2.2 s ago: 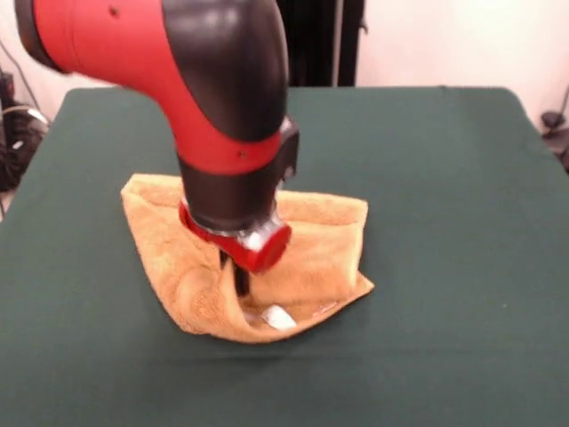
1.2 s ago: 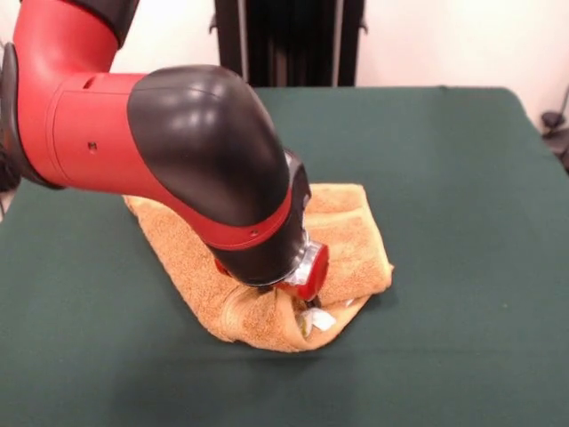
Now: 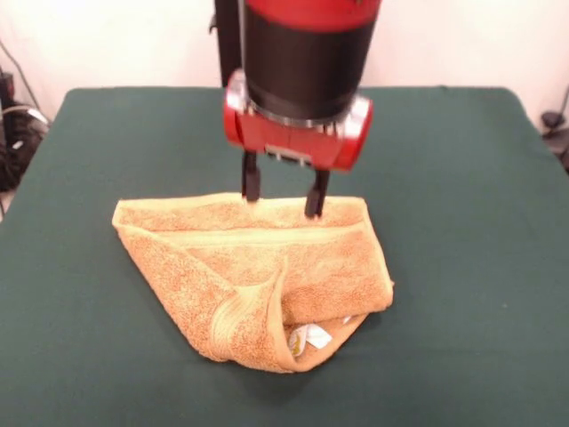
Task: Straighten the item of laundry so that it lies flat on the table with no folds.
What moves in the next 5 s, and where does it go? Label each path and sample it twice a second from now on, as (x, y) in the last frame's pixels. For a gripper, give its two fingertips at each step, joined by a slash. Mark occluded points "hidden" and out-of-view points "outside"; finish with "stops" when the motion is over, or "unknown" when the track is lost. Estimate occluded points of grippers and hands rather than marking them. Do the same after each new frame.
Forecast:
orange towel: (260, 272) (260, 272) (260, 272) (260, 272) (260, 272) (260, 272) (259, 272) (254, 273) (230, 281) (188, 296) (163, 303)
gripper: (307, 220)/(262, 208) (284, 197)/(236, 183) (263, 245)/(216, 231) (276, 258)/(232, 246) (297, 253)/(256, 242) (318, 276)/(275, 265) (343, 297)/(302, 288) (320, 298)/(284, 287) (286, 317)/(249, 303) (198, 347)/(160, 330) (147, 353)/(112, 336)

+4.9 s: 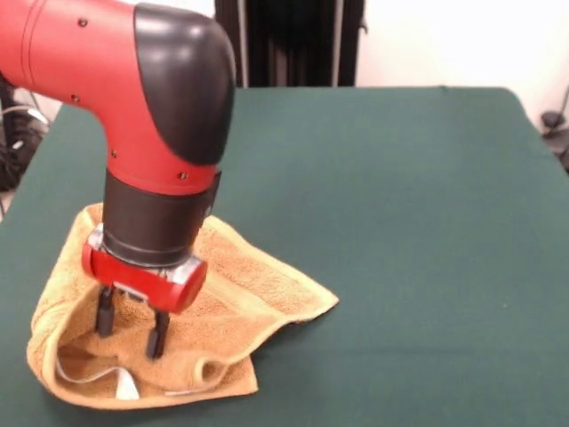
gripper: (147, 359)/(110, 341) (175, 201)/(140, 179) (167, 140)/(128, 114) (159, 196)/(118, 172) (185, 255)/(148, 233) (221, 270)/(186, 250) (247, 267)/(214, 248) (250, 271)/(218, 252) (236, 312)/(204, 294) (253, 327)/(214, 306) (299, 334)/(258, 314)

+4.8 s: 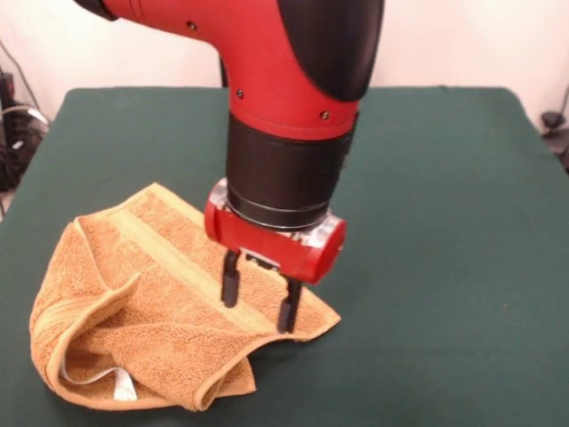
gripper: (273, 328)/(233, 307) (301, 333)/(260, 313) (307, 238)/(271, 218) (273, 269)/(237, 247) (239, 348)/(205, 323) (240, 299)/(214, 275) (233, 275)/(207, 251) (219, 250)/(191, 224) (205, 241)/(177, 214) (207, 245)/(181, 220) (214, 249)/(191, 225)

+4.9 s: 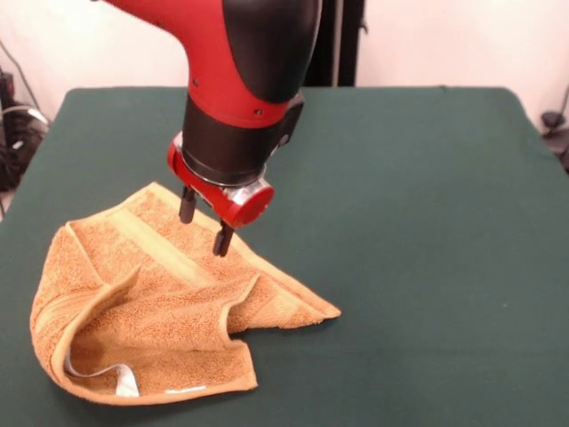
gripper: (213, 249)/(189, 225) (216, 248)/(193, 225) (209, 273)/(186, 250) (202, 281)/(180, 258) (204, 280)/(182, 258) (205, 279)/(184, 257) (214, 277)/(193, 256) (218, 274)/(200, 253) (224, 271)/(206, 251) stops

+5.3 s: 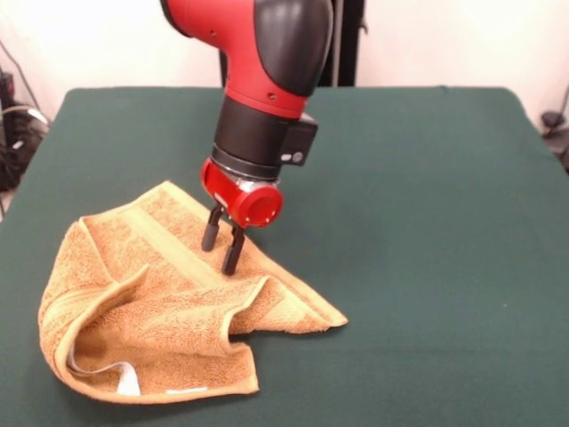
orange towel: (172, 301) (187, 299) (260, 286) (281, 283) (281, 283) (304, 278) stops
gripper: (223, 270)/(209, 252) (237, 270)/(223, 252) (339, 264)/(321, 246) (370, 255)/(351, 237) (370, 255)/(352, 237) (391, 241)/(374, 224) (484, 189)/(471, 171) (482, 174)/(473, 155) (369, 143)/(364, 122) (265, 156)/(263, 130) (176, 222)/(175, 188)

